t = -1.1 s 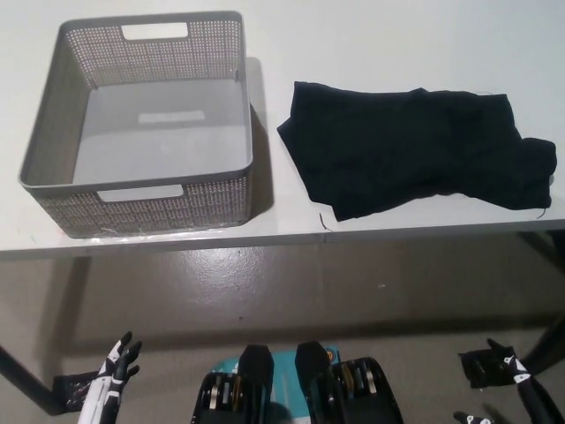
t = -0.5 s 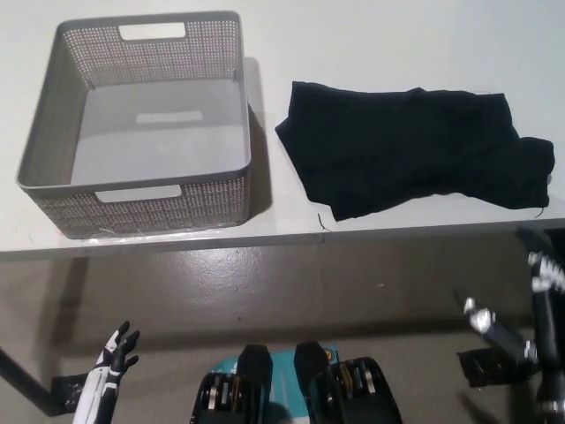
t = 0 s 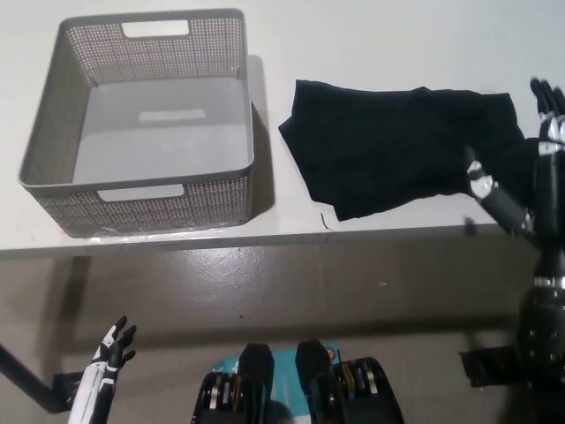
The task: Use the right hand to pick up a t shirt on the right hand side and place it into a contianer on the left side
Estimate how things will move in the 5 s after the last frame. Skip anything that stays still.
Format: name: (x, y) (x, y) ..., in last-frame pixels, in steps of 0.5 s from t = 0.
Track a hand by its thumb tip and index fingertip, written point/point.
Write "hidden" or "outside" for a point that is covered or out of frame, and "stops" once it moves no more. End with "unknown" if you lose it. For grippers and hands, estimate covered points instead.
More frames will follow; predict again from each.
black t-shirt: (410, 148) (410, 148) (410, 148) (410, 148) (410, 148) (410, 148) (413, 148) (413, 155) (412, 153) (410, 134) (403, 77)
left hand: (135, 327)/(124, 317) (136, 322)/(126, 313) (138, 320)/(128, 311) (139, 317)/(129, 307) (139, 310)/(130, 301) (141, 302)/(133, 293) (139, 291)/(132, 283) (139, 294)/(132, 284) (139, 298)/(132, 288) (139, 303)/(131, 294) (143, 307)/(136, 298)
right hand: (468, 148)/(534, 80) (452, 137)/(507, 64) (436, 165)/(476, 89) (416, 184)/(450, 105) (396, 189)/(424, 109) (395, 197)/(424, 122) (421, 191)/(438, 139) (447, 179)/(451, 140) (439, 165)/(453, 132) (438, 99)/(457, 81) (420, 17)/(445, 14)

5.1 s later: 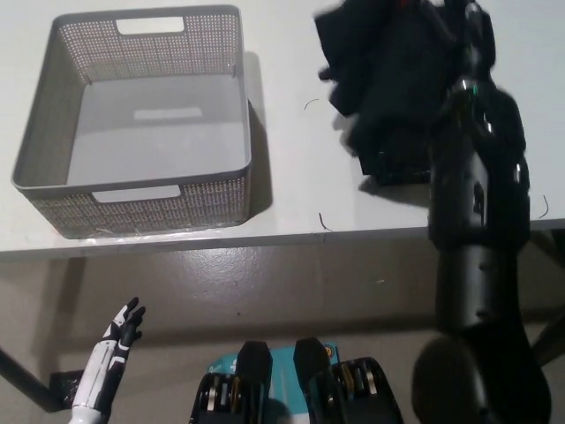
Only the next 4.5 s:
black t-shirt: (402, 64) (349, 19) (215, 60) (122, 94) (103, 113) (104, 119) stops
left hand: (144, 307)/(137, 299) (168, 311)/(162, 302) (191, 321)/(185, 311) (203, 330)/(197, 320) (204, 335)/(198, 325) (202, 339)/(197, 329) (199, 341)/(193, 331) (185, 340)/(180, 330) (166, 337)/(160, 328) (136, 326)/(127, 317)
right hand: (415, 0)/(441, 0) outside (150, 2)/(171, 0) (112, 21)/(142, 14) (78, 20)/(81, 9) (111, 4)/(114, 0) (203, 0)/(255, 0) (321, 151)/(382, 119) (443, 402)/(482, 316) (459, 422)/(494, 366)

